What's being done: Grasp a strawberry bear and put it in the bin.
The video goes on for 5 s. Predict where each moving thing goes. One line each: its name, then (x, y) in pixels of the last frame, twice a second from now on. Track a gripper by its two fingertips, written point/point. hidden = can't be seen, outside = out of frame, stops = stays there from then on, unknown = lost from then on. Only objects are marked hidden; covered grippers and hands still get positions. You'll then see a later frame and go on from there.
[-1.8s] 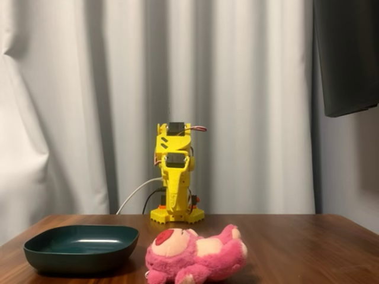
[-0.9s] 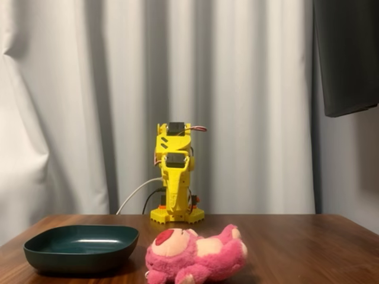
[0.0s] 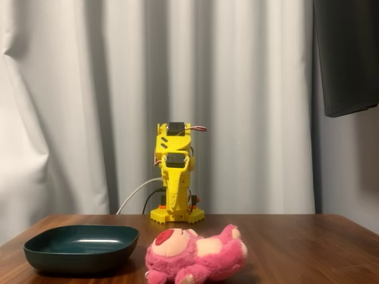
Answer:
yellow robot gripper: (173, 212)/(174, 210) (173, 212)/(174, 210) (173, 212)/(174, 210) (175, 211)/(175, 209) (174, 167)/(174, 170) (201, 186)/(195, 187) (216, 204)/(205, 207) (205, 225)/(195, 229) (194, 245)/(188, 246) (197, 254)/(191, 254) (204, 266)/(196, 261)

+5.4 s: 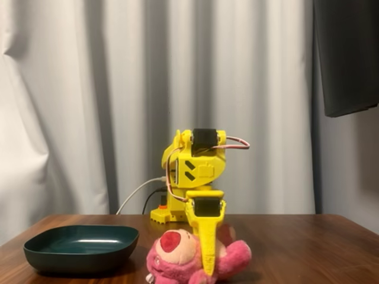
pink plush strawberry bear: (197, 257) (189, 251) (124, 184) (78, 174) (71, 177) (77, 171) (76, 167) (70, 182) (56, 243) stops
yellow robot gripper: (210, 275)/(200, 266) (198, 262)/(193, 257) (128, 193)/(133, 192) (76, 183)/(90, 180) (68, 187)/(84, 183) (74, 180)/(89, 177) (72, 176)/(89, 175) (65, 173)/(88, 177) (63, 167)/(86, 179) (86, 160)/(98, 164) (146, 109)/(150, 113)

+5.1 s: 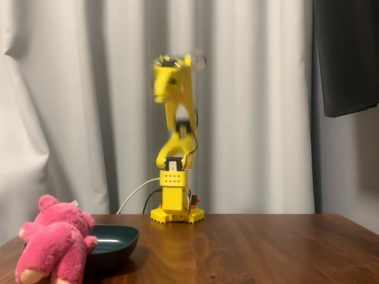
yellow robot gripper: (158, 99)/(160, 102) (171, 151)/(172, 154) (174, 182)/(174, 183) (174, 206)/(174, 206) (173, 212)/(174, 210) (170, 212)/(171, 210) stops

